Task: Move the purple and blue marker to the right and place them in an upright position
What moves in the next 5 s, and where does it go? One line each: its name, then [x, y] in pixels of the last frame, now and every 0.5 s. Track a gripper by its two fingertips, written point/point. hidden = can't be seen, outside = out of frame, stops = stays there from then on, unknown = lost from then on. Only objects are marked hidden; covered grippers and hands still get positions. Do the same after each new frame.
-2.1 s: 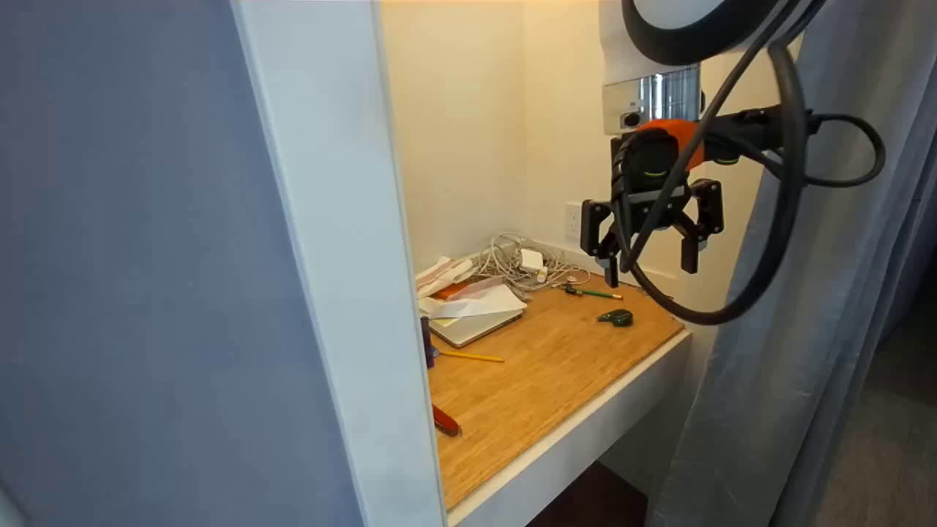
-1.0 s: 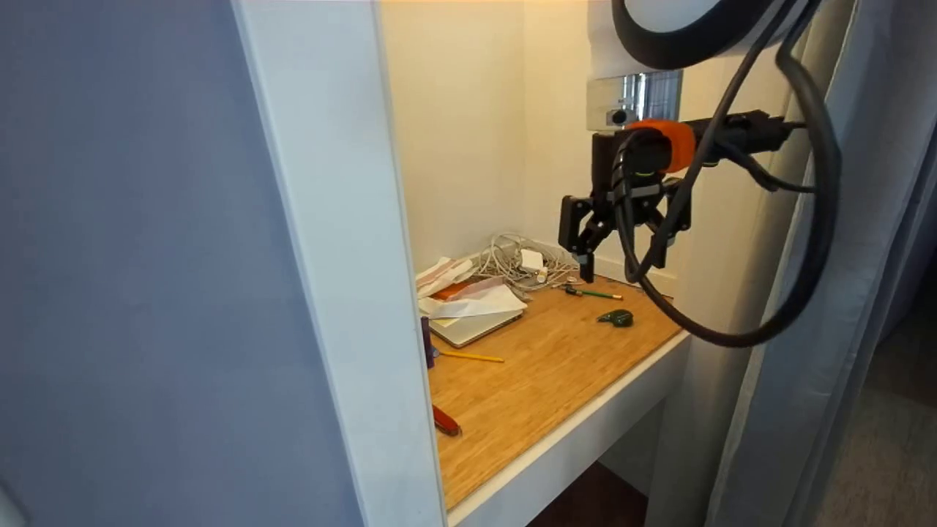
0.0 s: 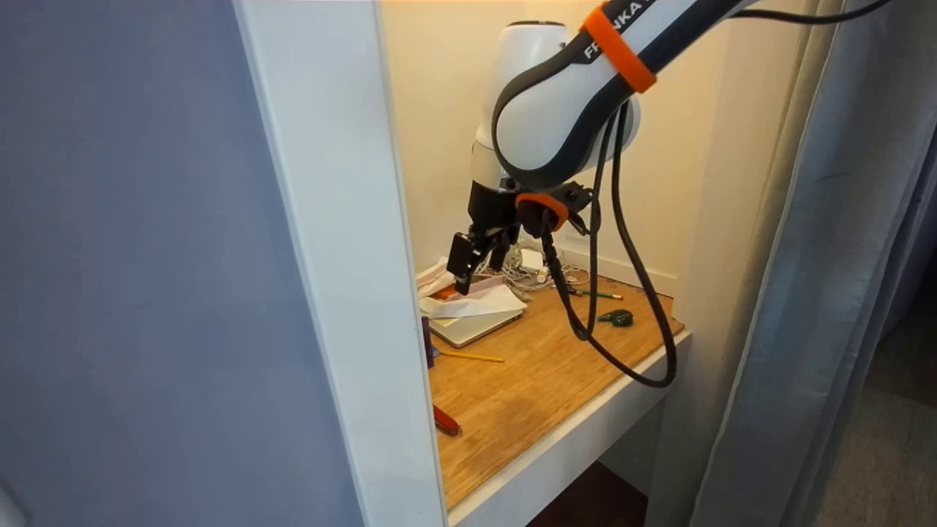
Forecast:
purple marker: [426, 343] [426, 343] [426, 343] [426, 343] [426, 343] [426, 343] [426, 343] [435, 333] [445, 323] [455, 313] [493, 303]
gripper: [494, 269]/[463, 290] [477, 283]/[451, 304] [477, 280]/[450, 301] [460, 291]/[437, 312] [447, 301]/[429, 320] [439, 308]/[422, 324] [433, 311]/[418, 325] [429, 318]/[422, 325] [429, 320]/[426, 324] [452, 293]/[448, 296] [494, 283]/[489, 285]

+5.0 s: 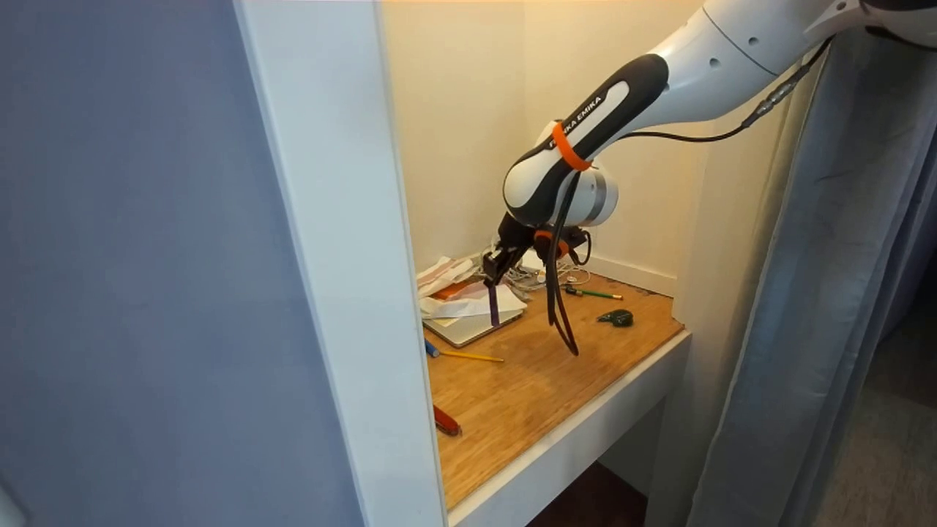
purple marker: [493, 303] [513, 300] [515, 296] [529, 282] stops
gripper: [494, 283]/[489, 285] [516, 282]/[510, 284] [519, 278]/[513, 280] [537, 261]/[531, 262] [535, 264]/[528, 265] [535, 266]/[528, 267] [533, 272]/[526, 273] [534, 273]/[525, 275] [542, 271]/[519, 274] [540, 273]/[522, 276] [555, 282]/[524, 289]

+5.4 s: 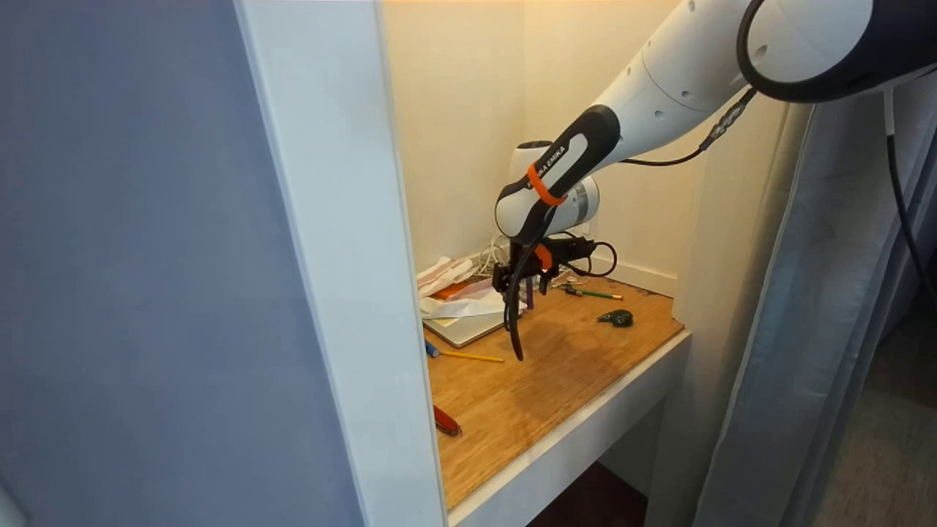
blue marker: [422, 343] [422, 343] [422, 343] [422, 343] [422, 343] [422, 343] [422, 343] [422, 343] [422, 343] [422, 343] [422, 323]
gripper: [542, 291]/[509, 301] [515, 298]/[483, 308] [513, 295]/[481, 306] [467, 301]/[436, 315] [456, 304]/[426, 320] [446, 315]/[416, 330] [435, 327]/[419, 335] [431, 335]/[421, 340] [434, 336]/[419, 344] [431, 344]/[425, 347] [429, 322]/[423, 325]

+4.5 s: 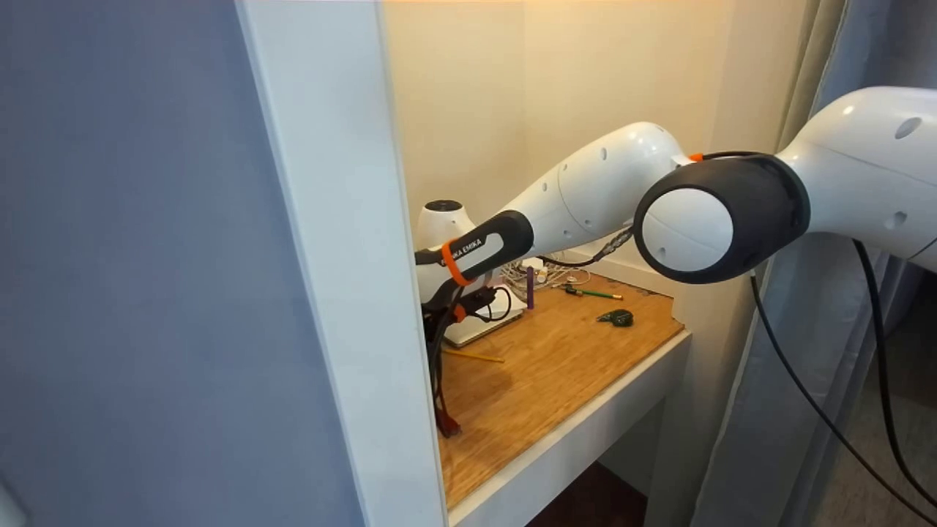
blue marker: [422, 343] [422, 322] [453, 325] [486, 329] [511, 333] [519, 335] [534, 337] [538, 339] [547, 345] [561, 351] [568, 354]
gripper: [431, 344]/[425, 347] [430, 320]/[424, 323] [465, 309]/[460, 313] [510, 333]/[505, 336] [519, 335]/[514, 338] [527, 334]/[522, 337] [540, 337]/[535, 339] [542, 338]/[537, 341] [556, 345]/[550, 348] [570, 352]/[565, 356] [577, 356]/[571, 359]

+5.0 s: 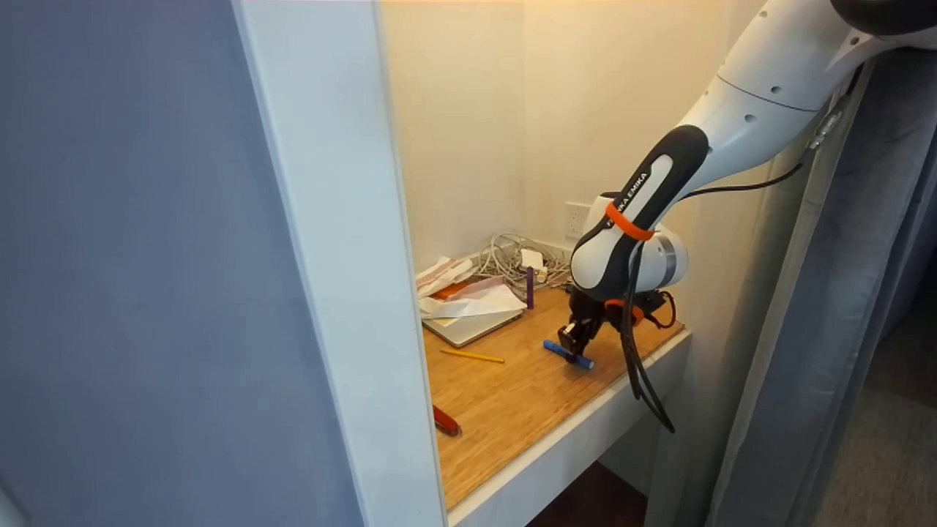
gripper: [577, 356]/[571, 359] [579, 354]/[562, 367] [578, 330]/[558, 350] [588, 305]/[571, 330] [583, 311]/[568, 336] [583, 309]/[568, 335] [584, 316]/[570, 341] [576, 317]/[562, 340] [574, 330]/[557, 350] [571, 334]/[552, 354] [571, 341]/[557, 355]

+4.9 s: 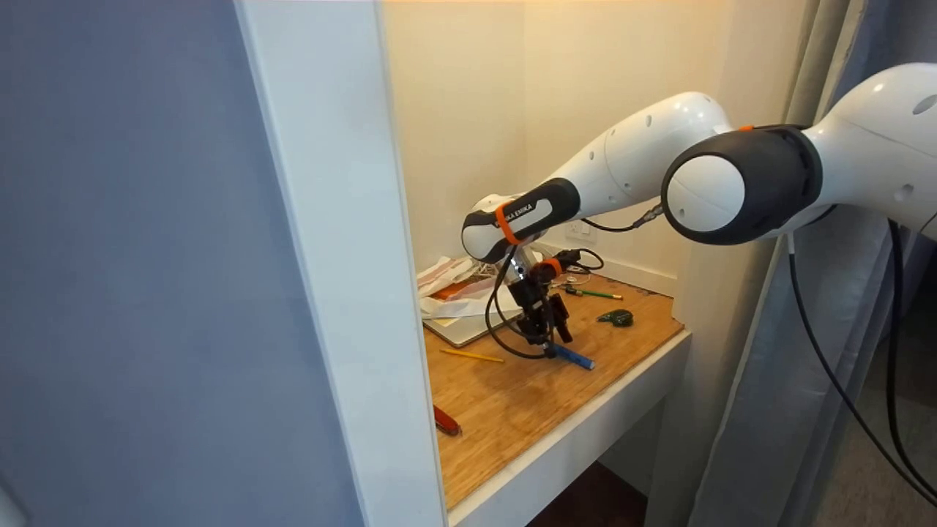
blue marker: [568, 354] [569, 355] [569, 356] [555, 329] [538, 301] [527, 289] [524, 283] [528, 281] [531, 280] [535, 274] [539, 266]
gripper: [571, 339]/[556, 355] [569, 349]/[564, 354] [570, 350]/[566, 354] [558, 328]/[554, 331] [541, 296]/[538, 298] [527, 281]/[525, 283] [522, 281]/[523, 282] [523, 277]/[520, 278] [535, 277]/[531, 278] [537, 275]/[534, 276] [544, 265]/[539, 266]

